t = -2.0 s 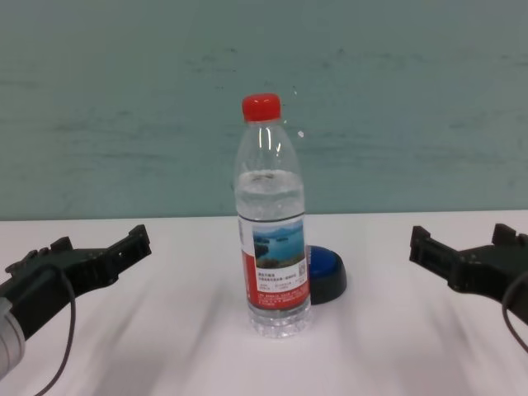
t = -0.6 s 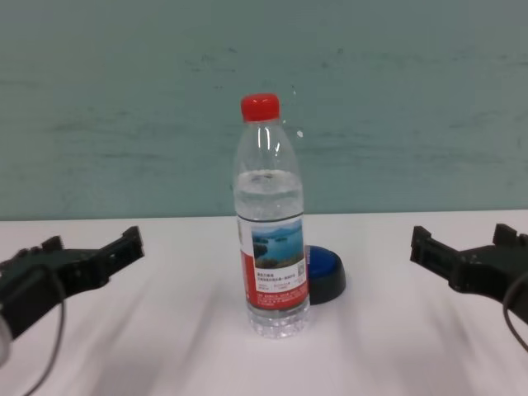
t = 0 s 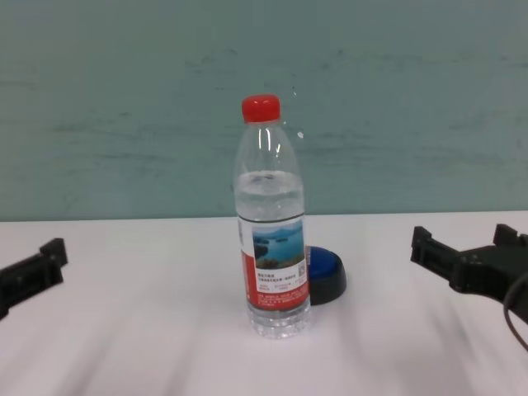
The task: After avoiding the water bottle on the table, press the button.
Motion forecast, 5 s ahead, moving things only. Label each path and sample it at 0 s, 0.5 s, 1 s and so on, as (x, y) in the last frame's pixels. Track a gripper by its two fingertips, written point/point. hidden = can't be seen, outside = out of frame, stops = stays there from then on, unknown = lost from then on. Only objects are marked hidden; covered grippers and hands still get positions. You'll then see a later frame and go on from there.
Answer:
robot's left gripper: outside/(56, 233) (54, 198)/(134, 239) (133, 199)/(204, 241) (149, 217)/(218, 257) (146, 230)/(214, 267) (146, 230)/(213, 267) (135, 219)/(203, 261) (91, 203)/(161, 253) (40, 194)/(109, 253) outside/(34, 211) outside/(17, 163)

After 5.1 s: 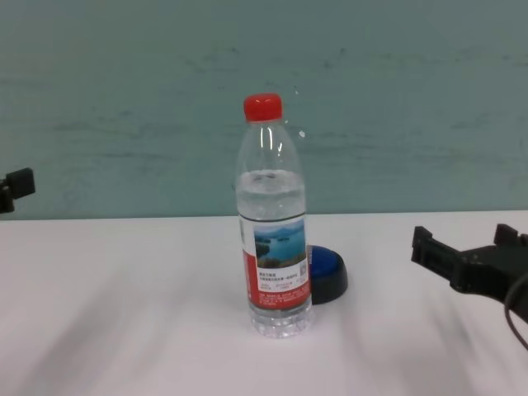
robot's left gripper: outside/(22, 158) (22, 103)/(76, 146) (102, 106)/(150, 147) (159, 135)/(203, 176) (174, 157)/(216, 198) (170, 159)/(212, 200) (165, 162)/(208, 203) (163, 169)/(206, 209) (166, 163)/(207, 202) (175, 150)/(216, 188) (176, 139)/(217, 177)

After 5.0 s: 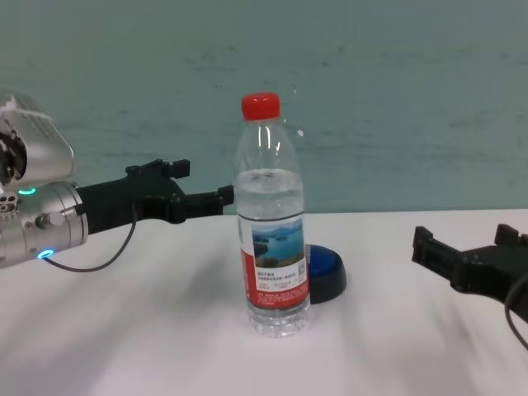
robot's left gripper: (176, 139)/(217, 177) (133, 139)/(178, 180) (58, 156)/(111, 204) (6, 149)/(74, 201) (49, 134)/(126, 181) (131, 163)/(205, 208) (148, 210)/(224, 252) (126, 231)/(205, 268) (118, 237)/(197, 273) stops
robot's right gripper: (416, 241)/(493, 240) (416, 241)/(493, 240) (416, 241)/(493, 240) (416, 241)/(493, 240) (416, 241)/(493, 240) (416, 241)/(493, 240) (416, 241)/(493, 240) (416, 241)/(493, 240) (416, 241)/(493, 240) (415, 239)/(491, 237) (411, 203)/(484, 198)

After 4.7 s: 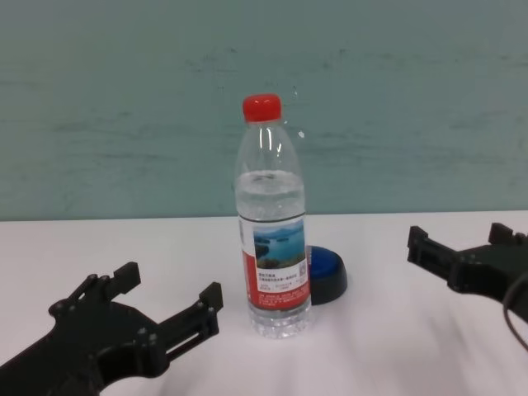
robot's right gripper: (414, 228)/(490, 226) (407, 185)/(478, 177) (390, 187)/(456, 172) (386, 241)/(444, 221) (394, 269)/(448, 244) (429, 239)/(480, 215) (463, 196)/(511, 179) (453, 175)/(499, 164) (427, 161)/(471, 155) (392, 158)/(436, 152) (357, 172)/(401, 165)

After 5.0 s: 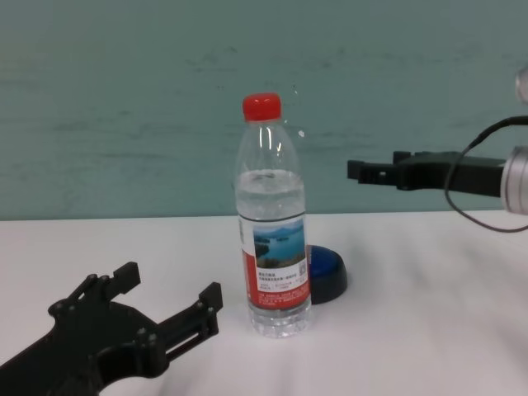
robot's right gripper: (357, 172)/(401, 165) (344, 195)/(387, 187) (339, 218)/(382, 208) (330, 233)/(373, 222) (324, 250)/(367, 237) (322, 246)/(365, 233) (327, 206)/(371, 193) (379, 160)/(426, 151) (452, 121)/(503, 113) (496, 103)/outside (513, 114)/outside

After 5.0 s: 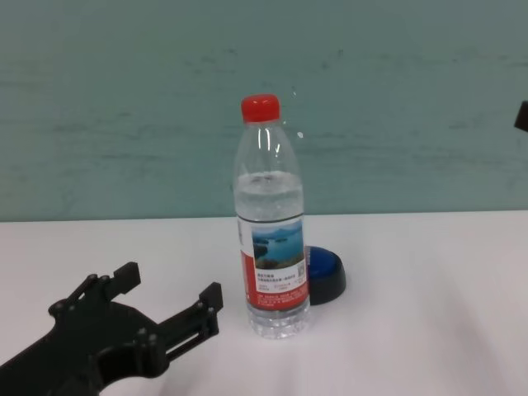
robot's right gripper: (513, 114)/outside (473, 139)/outside (423, 168)/(480, 157) (397, 204)/(452, 183) (392, 227)/(445, 206) (393, 255)/(447, 231) (391, 259)/(446, 234) (373, 258)/(428, 232) (348, 246)/(404, 219) (364, 224)/(421, 202) (374, 220)/(431, 201)

